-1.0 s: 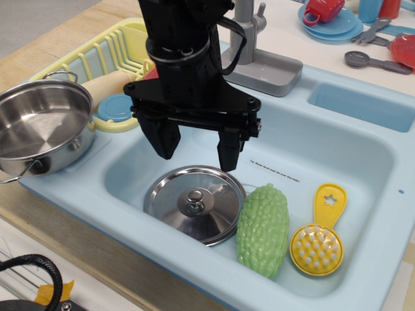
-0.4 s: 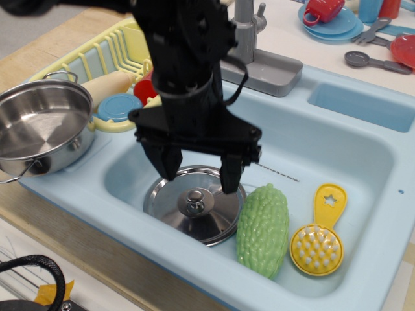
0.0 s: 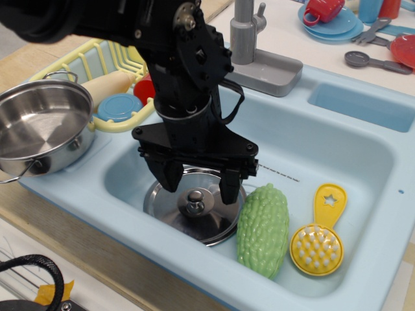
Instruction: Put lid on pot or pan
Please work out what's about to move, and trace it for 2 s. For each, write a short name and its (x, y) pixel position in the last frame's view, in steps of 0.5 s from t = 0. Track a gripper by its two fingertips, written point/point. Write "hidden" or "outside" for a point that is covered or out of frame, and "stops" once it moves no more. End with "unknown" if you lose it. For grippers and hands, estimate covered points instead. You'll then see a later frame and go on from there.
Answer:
steel pot lid: (195, 205) (195, 205) (196, 203) (197, 197) (199, 191)
black robot gripper: (171, 190)/(228, 203) (170, 197)/(225, 209) (172, 200)/(221, 210) (180, 197)/(216, 203) (188, 194)/(210, 197)

